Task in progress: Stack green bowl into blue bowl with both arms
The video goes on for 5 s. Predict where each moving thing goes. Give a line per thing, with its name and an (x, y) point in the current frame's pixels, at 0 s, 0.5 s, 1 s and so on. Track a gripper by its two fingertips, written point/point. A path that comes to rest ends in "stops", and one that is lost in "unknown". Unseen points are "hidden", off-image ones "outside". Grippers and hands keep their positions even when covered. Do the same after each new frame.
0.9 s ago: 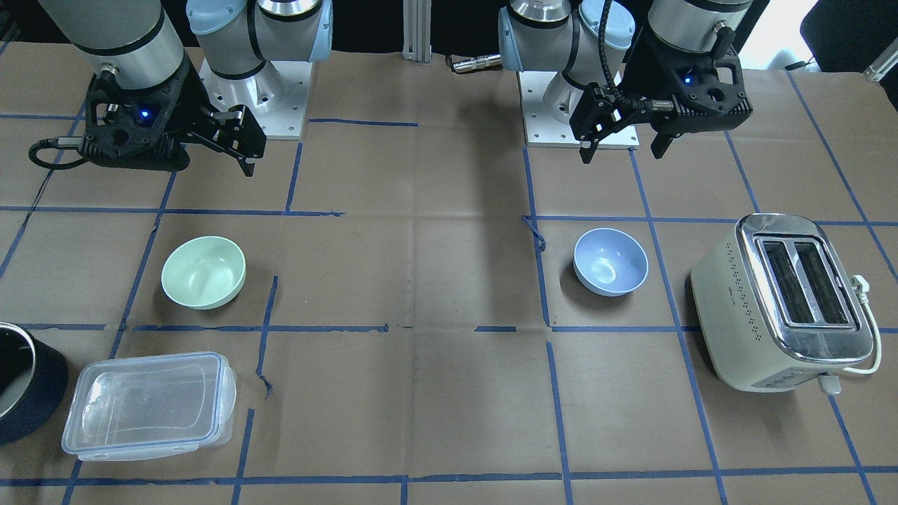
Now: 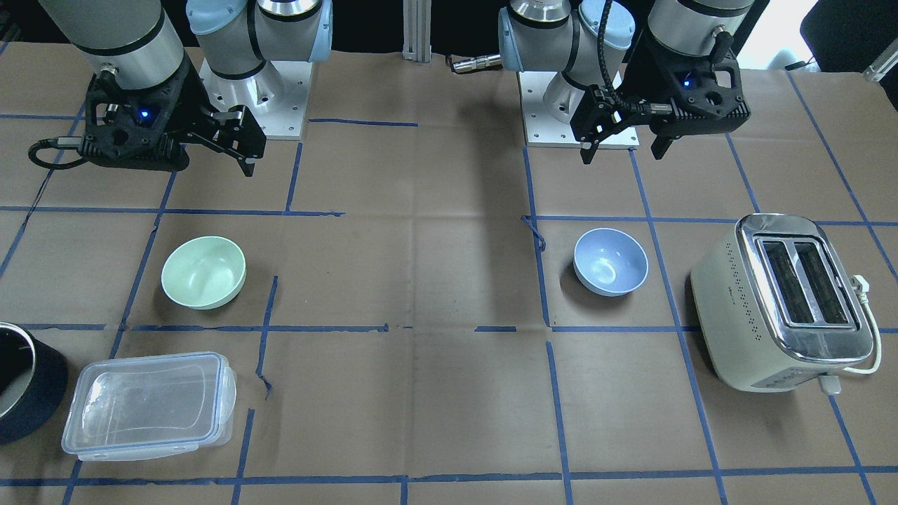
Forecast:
green bowl: (203, 272) (203, 272) (203, 272) (203, 272) (203, 272) (203, 272) (200, 271) (196, 270) (192, 260) (186, 245) (178, 238)
blue bowl: (610, 262) (610, 262) (610, 262) (610, 262) (610, 262) (610, 262) (581, 272) (547, 284) (492, 299) (437, 313) (422, 320)
robot's left gripper: (653, 156)/(588, 159) (662, 164)/(598, 166) (641, 192)/(583, 194) (619, 240)/(568, 241) (605, 267)/(560, 268) (589, 272)/(564, 273) (576, 273)/(574, 273) (537, 276)/(534, 276) (444, 288)/(441, 287) (396, 304)/(394, 304) (391, 310)/(372, 303)
robot's right gripper: (248, 171)/(178, 166) (215, 177)/(144, 175) (144, 192)/(77, 192) (137, 226)/(77, 227) (172, 253)/(119, 254) (193, 250)/(145, 251) (182, 258)/(152, 258) (168, 264)/(165, 264) (158, 264)/(155, 264) (147, 242)/(145, 243) (136, 237)/(133, 237)

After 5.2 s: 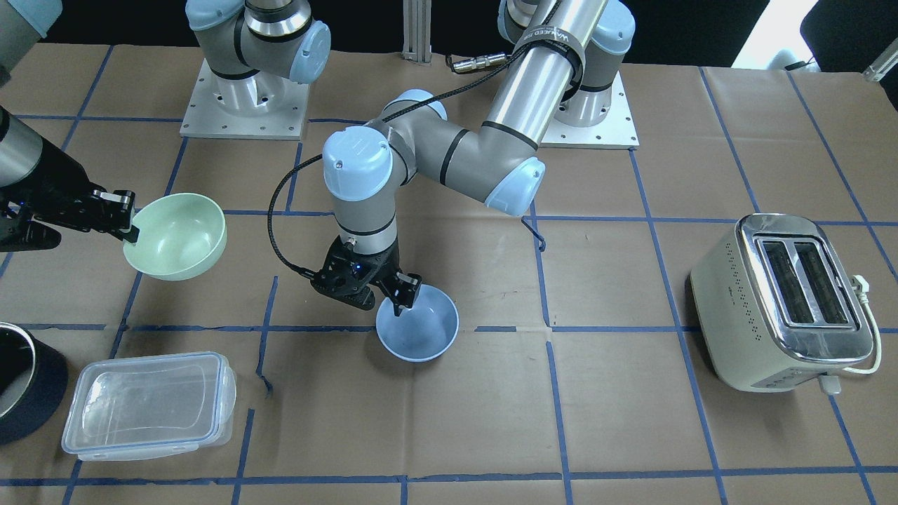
green bowl: (175, 236) (213, 244) (263, 257) (343, 281) (407, 302) (412, 311) (417, 318) stops
robot's left gripper: (395, 309)/(365, 298) (468, 264)/(409, 250) (575, 191)/(510, 185) (612, 164)/(545, 163) (626, 157)/(559, 158) (638, 155)/(572, 156) stops
robot's right gripper: (136, 236)/(133, 237) (147, 237)/(144, 237) (231, 250)/(228, 250) (330, 274)/(327, 273) (369, 293)/(366, 293) (380, 301)/(378, 301) (391, 303)/(376, 300) (389, 299)/(335, 291) (288, 234)/(223, 227) (255, 150)/(187, 142) (255, 155)/(187, 147)

